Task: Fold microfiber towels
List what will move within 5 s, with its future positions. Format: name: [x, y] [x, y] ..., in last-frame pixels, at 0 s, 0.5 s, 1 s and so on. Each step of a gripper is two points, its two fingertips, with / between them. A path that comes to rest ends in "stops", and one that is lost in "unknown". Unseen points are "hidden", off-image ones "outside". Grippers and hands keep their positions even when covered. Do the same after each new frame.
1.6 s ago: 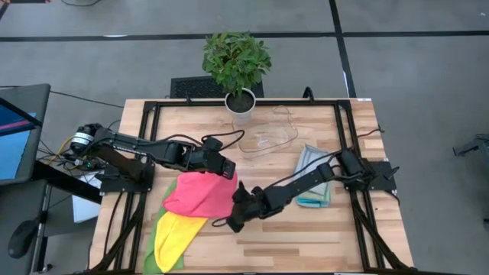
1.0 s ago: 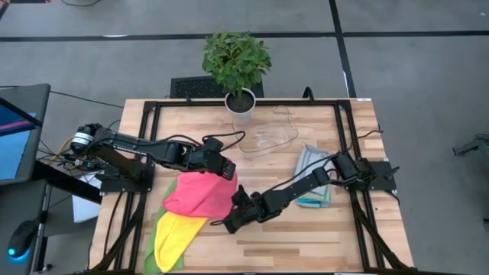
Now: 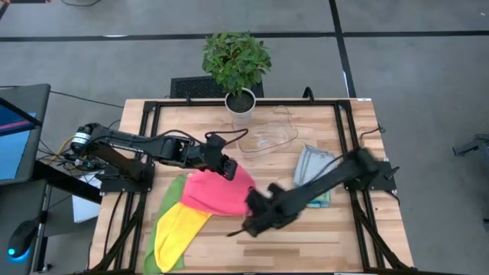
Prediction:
pink microfiber towel: [219, 190] [235, 176] [251, 162] [267, 147] [266, 178] [264, 208] [263, 217] [263, 213] stops
robot's left gripper: [236, 161]/[236, 161] [245, 151]/[245, 151] [243, 140]/[243, 140] [240, 134]/[240, 134] [232, 165]/[232, 165] [230, 233]/[230, 233] [229, 246]/[229, 246] [235, 222]/[235, 222] [226, 214]/[226, 214] [231, 215]/[231, 215] [223, 210]/[229, 215]
robot's right gripper: [253, 206]/[253, 206] [294, 167]/[294, 167] [297, 142]/[297, 142] [298, 130]/[298, 130] [299, 161]/[299, 161] [298, 230]/[298, 230] [299, 226]/[299, 226] [300, 208]/[300, 208] [295, 200]/[295, 200] [295, 201]/[295, 201] [291, 199]/[291, 199]

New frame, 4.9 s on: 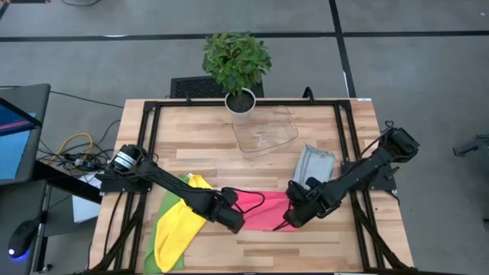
robot's left gripper: [227, 212]/[231, 216] [222, 212]/[229, 217] [221, 221]/[227, 228] [221, 219]/[227, 225] [218, 216]/[224, 221] stops
robot's right gripper: [292, 201]/[293, 200] [292, 196]/[293, 194] [270, 214]/[271, 204] [249, 224]/[248, 215] [235, 225]/[235, 216] stops

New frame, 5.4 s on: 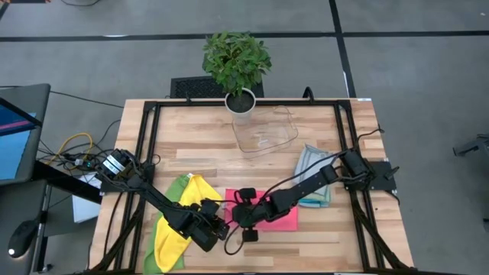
robot's left gripper: [218, 216]/[225, 221] [218, 217]/[225, 221] [218, 217]/[224, 221] [218, 217]/[224, 221] [218, 217]/[224, 221] [218, 217]/[224, 222] [220, 216]/[226, 221] [245, 211]/[250, 217] [242, 216]/[247, 221] stops
robot's right gripper: [236, 220]/[235, 214] [237, 221]/[237, 215] [238, 217]/[238, 214] [238, 210]/[238, 209] [235, 201]/[235, 198] [235, 191]/[237, 182] [274, 203]/[274, 195] [289, 232]/[290, 225] [291, 231]/[291, 226] [298, 233]/[297, 226] [295, 232]/[295, 222]

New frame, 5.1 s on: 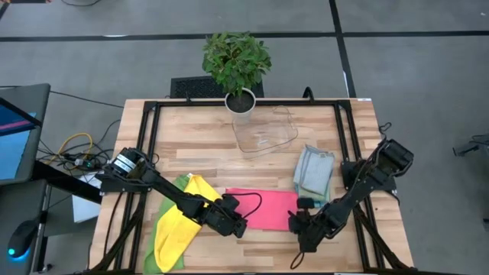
pink microfiber towel: [261, 210] [262, 212] [252, 214] [248, 215] stops
robot's left gripper: [242, 216]/[247, 221] [242, 215]/[247, 220] [242, 215]/[248, 220] [242, 216]/[248, 221] [241, 213]/[246, 218] [240, 208]/[245, 214] [247, 221]/[252, 227] [238, 222]/[244, 228] [236, 230]/[241, 236] stops
robot's right gripper: [296, 230]/[295, 223] [293, 223]/[293, 221] [269, 224]/[269, 223] [252, 231]/[252, 230] [247, 233]/[246, 229] [247, 227]/[246, 217] [262, 220]/[262, 214] [262, 222]/[262, 216] [262, 224]/[262, 218] [255, 240]/[254, 234] [254, 243]/[253, 237]

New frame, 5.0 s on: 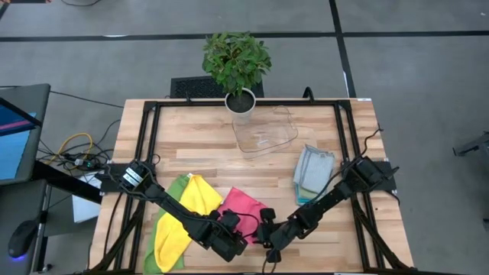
pink microfiber towel: [244, 216] [244, 218] [244, 218] [244, 218] [244, 218] [246, 219] [250, 220] [255, 223] [258, 225] stops
robot's left gripper: [236, 226]/[242, 232] [238, 212]/[244, 218] [210, 220]/[217, 224] [211, 216]/[218, 220] [213, 218]/[218, 221] [227, 221]/[227, 221] [242, 222]/[242, 222] [249, 236]/[249, 236] [253, 245]/[253, 245] [261, 240]/[261, 240] [266, 246]/[266, 247]
robot's right gripper: [254, 243]/[253, 237] [255, 245]/[254, 239] [261, 241]/[260, 235] [261, 240]/[260, 233] [261, 240]/[260, 233] [261, 240]/[260, 233] [266, 231]/[266, 225] [261, 225]/[261, 219] [261, 225]/[261, 219] [271, 222]/[271, 216] [267, 222]/[268, 215]

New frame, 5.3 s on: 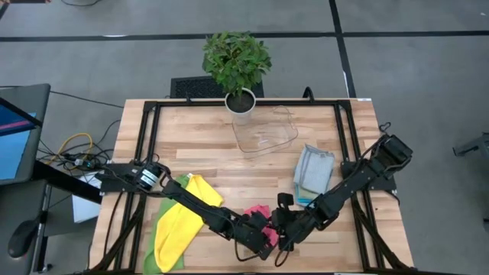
pink microfiber towel: [261, 227] [261, 227] [263, 229] [267, 232] [270, 232] [270, 232] [275, 232] stops
robot's left gripper: [270, 239]/[270, 240] [274, 242]/[278, 248] [270, 239]/[275, 248] [260, 218]/[266, 226] [264, 217]/[269, 225] [265, 217]/[270, 224] [268, 208]/[274, 215] [266, 206]/[272, 213] [264, 212]/[271, 220] [259, 217]/[268, 224] [252, 228]/[264, 232]
robot's right gripper: [267, 226]/[267, 220] [269, 229]/[269, 222] [274, 241]/[273, 235] [278, 244]/[278, 237] [273, 246]/[273, 239] [272, 253]/[272, 246] [279, 253]/[279, 246] [294, 241]/[295, 235] [296, 243]/[304, 235] [287, 238]/[295, 230] [281, 229]/[289, 221]

